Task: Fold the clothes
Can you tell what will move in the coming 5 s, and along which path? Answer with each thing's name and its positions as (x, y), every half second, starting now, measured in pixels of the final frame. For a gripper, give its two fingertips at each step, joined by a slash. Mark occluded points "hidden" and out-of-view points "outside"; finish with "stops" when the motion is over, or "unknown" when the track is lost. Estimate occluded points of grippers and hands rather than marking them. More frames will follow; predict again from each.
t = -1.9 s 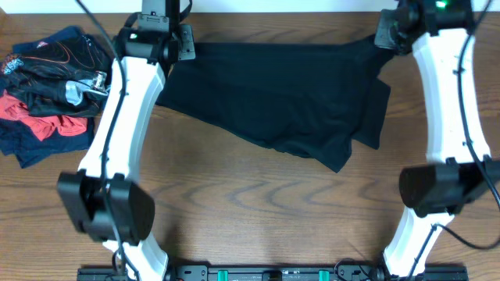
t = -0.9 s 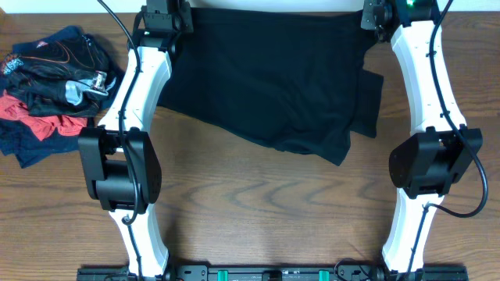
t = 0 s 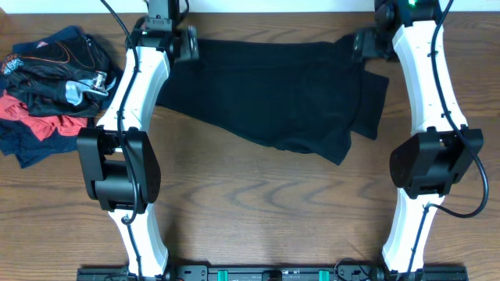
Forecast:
black T-shirt: (283, 91) (284, 91) (284, 91) (284, 91) (284, 91) (284, 91) (284, 91) (285, 93) (285, 95) (286, 99) (287, 101)
robot's left gripper: (149, 51)/(185, 50) (157, 104)/(188, 99) (160, 103)/(190, 99) (160, 102)/(190, 98) (160, 102)/(190, 98) (160, 102)/(190, 98) (160, 102)/(190, 98) (163, 101)/(187, 98) (169, 100)/(181, 99) (167, 101)/(183, 100) (162, 113)/(188, 111)
robot's right gripper: (360, 58)/(402, 60) (290, 117)/(326, 111) (270, 146)/(298, 139) (289, 159)/(320, 153) (294, 169)/(321, 164) (297, 161)/(322, 159) (300, 151)/(311, 151) (306, 151)/(306, 151) (321, 162)/(321, 162) (335, 184)/(335, 184) (325, 183)/(343, 183)

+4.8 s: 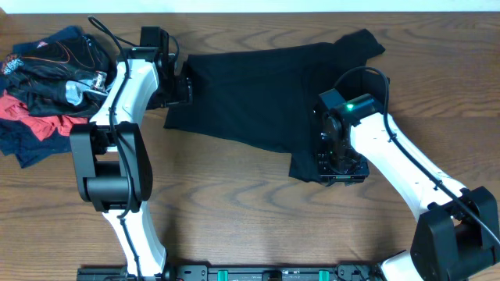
black T-shirt: (287, 101) (287, 101) (286, 102) (285, 103) (283, 103) (282, 103) (283, 108) (285, 116) (285, 119) stops
robot's left gripper: (162, 104)/(188, 101) (160, 131)/(185, 128) (174, 125)/(175, 125) (164, 125)/(165, 125) (164, 125)/(164, 125) (164, 125)/(165, 125) (164, 133)/(165, 133) (168, 156)/(169, 155) (168, 168)/(173, 166) (174, 164)/(175, 163) (176, 169)/(176, 169)
robot's right gripper: (324, 184)/(344, 183) (328, 183)/(341, 183) (337, 188)/(338, 188) (314, 191)/(349, 191) (316, 159)/(336, 161) (335, 165)/(335, 165) (354, 167)/(354, 167) (361, 165)/(361, 165) stops

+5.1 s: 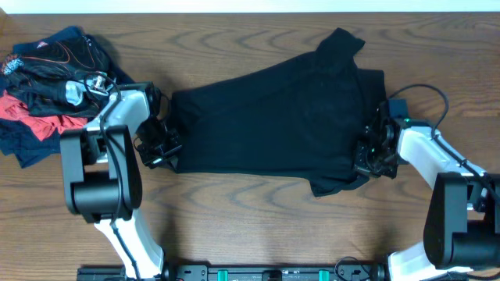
black T-shirt: (286, 122) (288, 124) (290, 126) (284, 131) (279, 136) stops
robot's left gripper: (176, 169)/(177, 169) (182, 172)/(183, 171) (182, 176)/(183, 175) (168, 183)/(169, 182) (168, 193)/(169, 192) (154, 198)/(180, 177) (149, 192)/(176, 169) (154, 157)/(166, 148) (178, 143)/(197, 133) (185, 136)/(200, 128) (194, 135)/(197, 133)
robot's right gripper: (359, 171)/(359, 171) (347, 174)/(347, 174) (349, 176)/(349, 176) (358, 179)/(358, 179) (361, 181)/(361, 181) (349, 162)/(374, 187) (373, 147)/(406, 168) (347, 108)/(389, 112) (338, 118)/(380, 115) (340, 123)/(383, 120) (342, 132)/(386, 129)

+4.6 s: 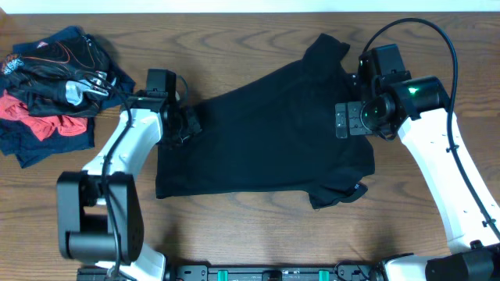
robot's left gripper: (186, 137)/(200, 129) (194, 133)/(196, 132) (195, 133)/(195, 132) (194, 127)/(195, 127) (194, 127)/(195, 127) (194, 127)/(195, 127) (194, 127)/(195, 127) (194, 127)/(195, 127) (194, 129)/(195, 129) (188, 127)/(189, 127) (180, 106)/(180, 105)
robot's right gripper: (340, 124)/(384, 121) (342, 132)/(386, 129) (347, 121)/(390, 119) (342, 100)/(380, 98) (338, 64)/(371, 60) (310, 90)/(341, 83) (317, 76)/(338, 72) (309, 73)/(328, 70) (315, 75)/(316, 75) (318, 76)/(318, 76) (330, 59)/(330, 59)

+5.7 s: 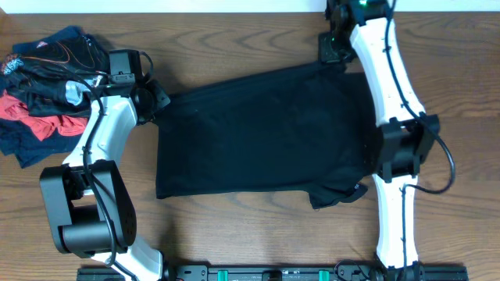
robot's left gripper: (158, 104)/(158, 104) (162, 102)/(162, 102) (155, 82)/(156, 81) (153, 74)/(153, 74) (154, 76)/(155, 76) (155, 83)/(155, 82) (160, 104)/(160, 104) (156, 130)/(161, 127) (148, 131)/(161, 123) (169, 121)/(180, 115) (194, 128)/(207, 122)
robot's right gripper: (338, 56)/(338, 56) (356, 57)/(356, 57) (354, 67)/(354, 67) (349, 71)/(349, 71) (343, 75)/(343, 75) (344, 107)/(344, 107) (345, 126)/(345, 126) (348, 127)/(348, 127) (333, 125)/(370, 122) (326, 102)/(362, 98) (329, 66)/(370, 61)

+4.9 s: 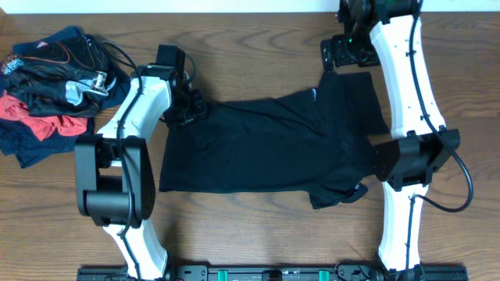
robot's left gripper: (192, 123)/(206, 117) (200, 129)/(204, 127) (201, 128)/(202, 128) (181, 108)/(182, 108) (153, 108)/(167, 100) (177, 116)/(180, 115) (161, 116)/(164, 115) (167, 164)/(170, 163) (172, 174)/(176, 172) (167, 194)/(185, 186) (165, 194)/(185, 185)
robot's right gripper: (328, 68)/(368, 63) (330, 66)/(371, 61) (330, 66)/(371, 61) (330, 66)/(371, 61) (330, 66)/(371, 61) (340, 65)/(374, 60) (366, 77)/(415, 75) (338, 157)/(380, 156) (317, 205)/(356, 203) (316, 214)/(354, 215) (327, 191)/(361, 206)

